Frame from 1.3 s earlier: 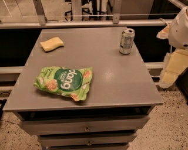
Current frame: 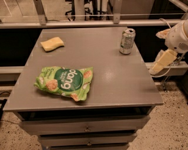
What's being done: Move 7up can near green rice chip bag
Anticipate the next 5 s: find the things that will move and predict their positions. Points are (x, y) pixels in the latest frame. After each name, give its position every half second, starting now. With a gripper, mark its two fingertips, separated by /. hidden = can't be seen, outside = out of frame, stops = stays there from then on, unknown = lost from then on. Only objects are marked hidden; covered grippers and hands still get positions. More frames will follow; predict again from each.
silver 7up can: (127, 41) (127, 41) (127, 41) (127, 41) (127, 41) (126, 41) (125, 41) (125, 41) (124, 38) (123, 38) (122, 46)
robot gripper: (151, 72)/(156, 35) (142, 63)/(151, 30) (133, 53)/(145, 25) (128, 52)/(138, 28) (123, 50)/(130, 31) (119, 47)/(124, 35) (119, 45)/(122, 36) (119, 45)/(121, 37) (118, 44)/(120, 34) (117, 43)/(120, 33) (116, 52)/(118, 41)

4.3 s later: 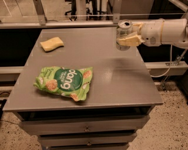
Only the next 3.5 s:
silver 7up can: (124, 35) (122, 44) (120, 52) (112, 62) (105, 71) (101, 77) stops
robot gripper: (117, 41)/(120, 30) (116, 49)/(119, 38) (114, 58)/(117, 47) (106, 68)/(109, 56) (100, 77)/(103, 65) (95, 84)/(98, 71) (95, 86)/(98, 72) (103, 93)/(104, 63)

